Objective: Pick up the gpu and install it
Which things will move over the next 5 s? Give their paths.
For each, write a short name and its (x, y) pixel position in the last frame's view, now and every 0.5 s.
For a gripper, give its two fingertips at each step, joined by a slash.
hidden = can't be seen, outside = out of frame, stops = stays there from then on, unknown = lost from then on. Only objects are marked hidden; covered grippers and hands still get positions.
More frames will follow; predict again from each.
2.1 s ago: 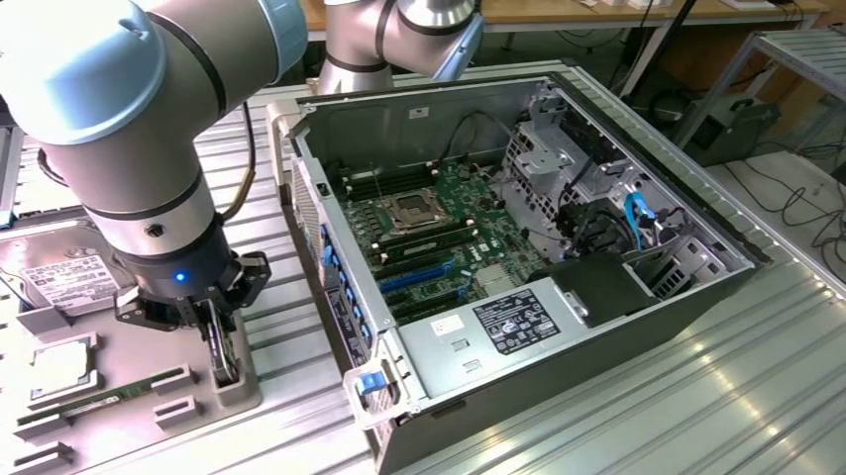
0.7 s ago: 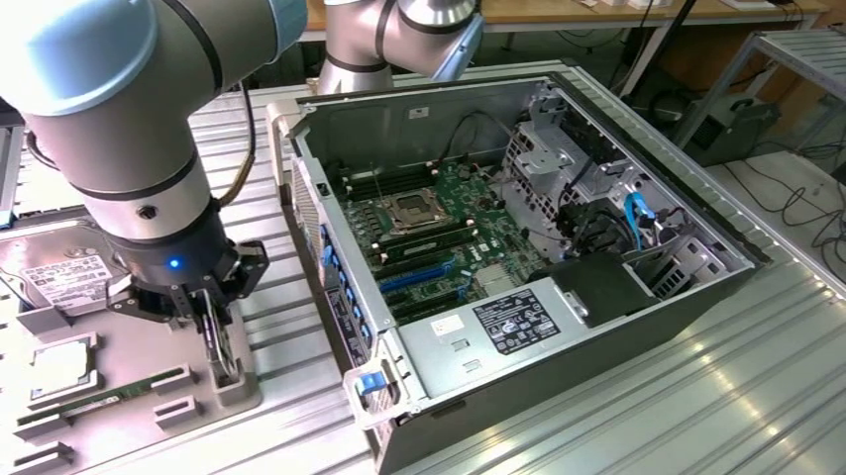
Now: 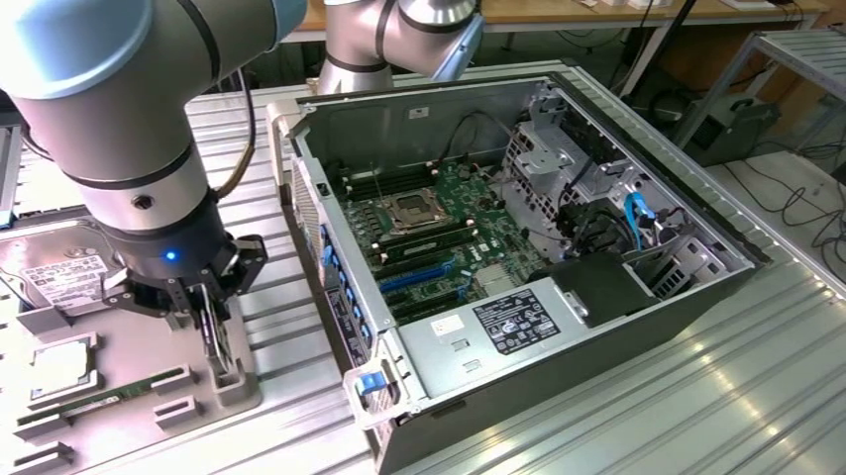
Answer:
graphics card: (213, 329) (212, 325) (211, 323) (210, 321) (210, 320) (209, 318) stops

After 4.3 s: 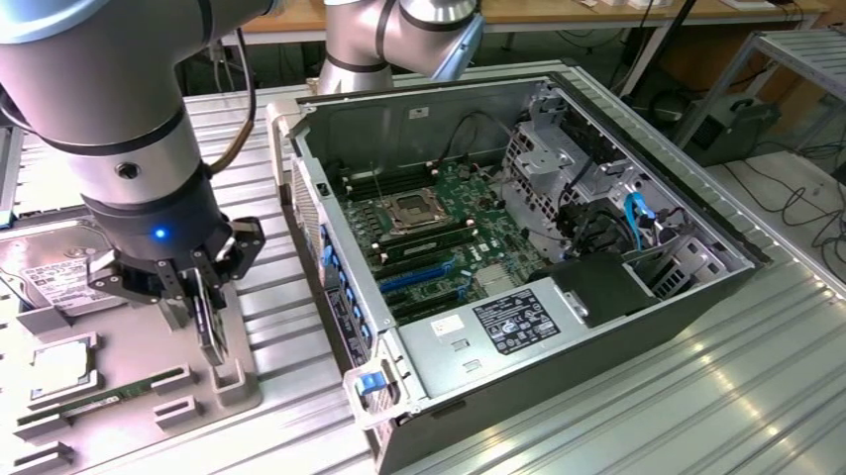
graphics card: (206, 315) (206, 313) (205, 311) (204, 309) (202, 305) (201, 302) (199, 298) (197, 295) (195, 292) (193, 288) (192, 284)
gripper: (219, 304)/(199, 310) (218, 302)/(199, 309) (218, 301)/(198, 307) (216, 298)/(196, 304) (215, 295)/(195, 301) (214, 291)/(194, 298) (213, 288)/(192, 294) (212, 285)/(191, 291) (211, 282)/(189, 288) stops

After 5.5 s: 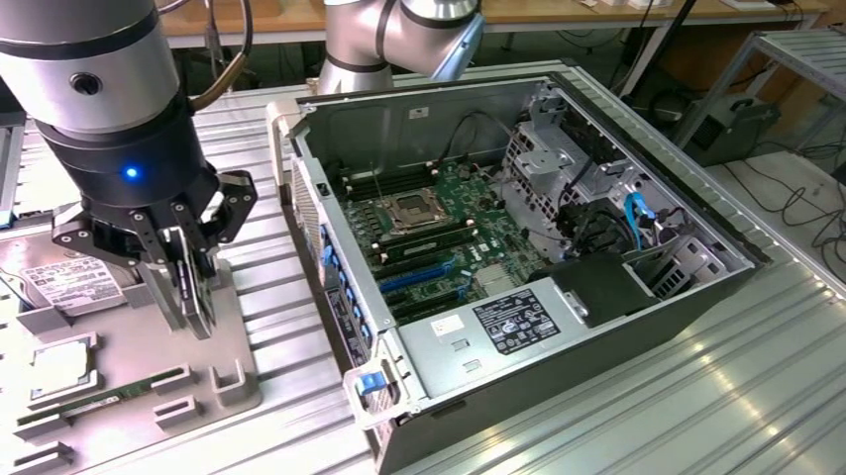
graphics card: (189, 280) (187, 276) (185, 271) (182, 265) (179, 257) (176, 249) (174, 243) (171, 236) (168, 230) (166, 224) (164, 218)
gripper: (207, 273)/(185, 279) (205, 269)/(183, 275) (204, 265)/(181, 271) (202, 260)/(179, 266) (200, 253)/(176, 259) (196, 244)/(172, 251) (194, 238)/(170, 245) (193, 234)/(168, 240) (191, 229)/(166, 235) (189, 225)/(164, 231) (188, 221)/(162, 227)

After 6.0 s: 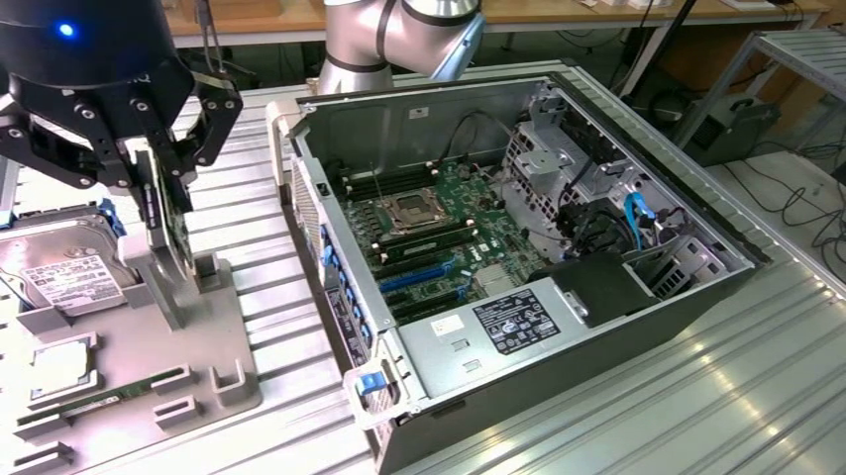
graphics card: (160, 207) (157, 197) (154, 188) (151, 179) (147, 170) (144, 159) (141, 148) (138, 139) (136, 133) stops
gripper: (183, 207)/(156, 213) (179, 197)/(152, 203) (176, 188)/(148, 194) (172, 178)/(144, 184) (168, 167)/(139, 173) (165, 157)/(135, 162) (161, 146)/(130, 151) (156, 135)/(125, 140) (155, 130)/(123, 135) stops

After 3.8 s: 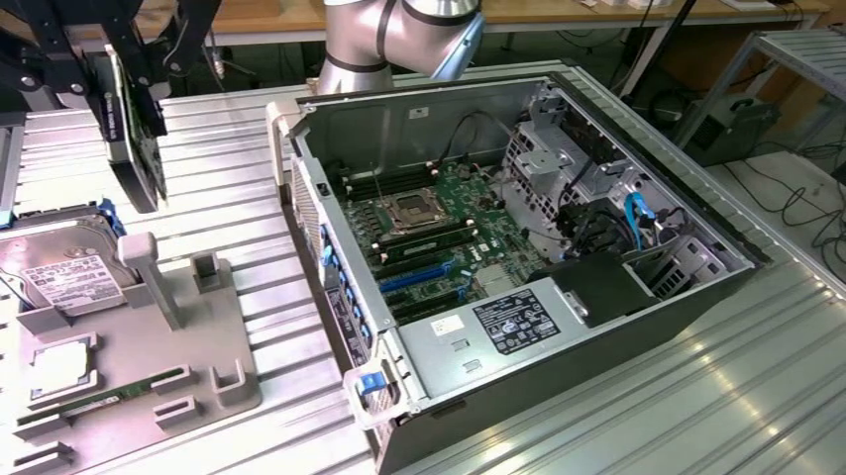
graphics card: (136, 133) (136, 133) (138, 133) (146, 132) (160, 130) (172, 128) (184, 126) (196, 124) (206, 123) (216, 121) (226, 120)
gripper: (155, 130)/(123, 136) (155, 130)/(123, 135) (157, 130)/(125, 135) (169, 128)/(138, 133) (178, 127)/(147, 132) (191, 125)/(160, 130) (202, 124)/(172, 129) (213, 122)/(184, 127) (223, 121)/(195, 126) (231, 120)/(203, 124) (240, 119)/(213, 123)

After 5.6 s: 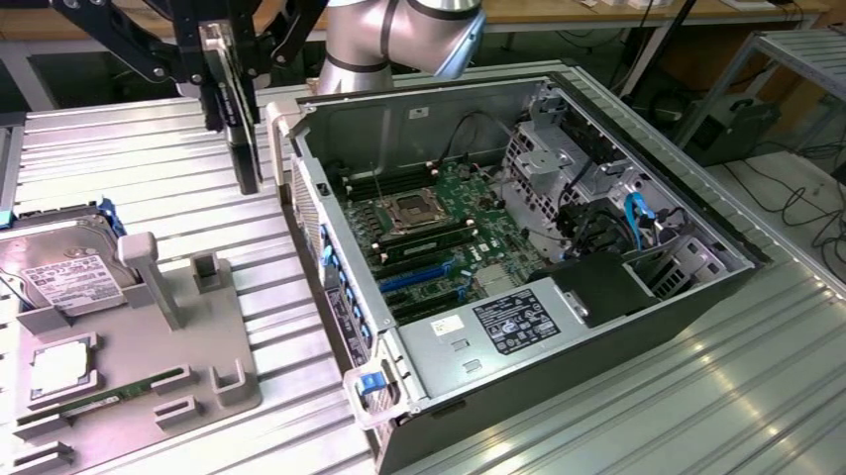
graphics card: (237, 117) (249, 116) (260, 114) (269, 113) (282, 111) (292, 110) (302, 109) (313, 108) (324, 107) (335, 105) (346, 104)
gripper: (249, 118)/(221, 123) (258, 117)/(231, 121) (270, 115)/(243, 120) (277, 114)/(251, 118) (287, 113)/(261, 117) (296, 112)/(270, 116) (303, 111)/(278, 115) (312, 109)/(287, 114) (323, 108)/(298, 112) (333, 107)/(309, 111) (344, 105)/(321, 109)

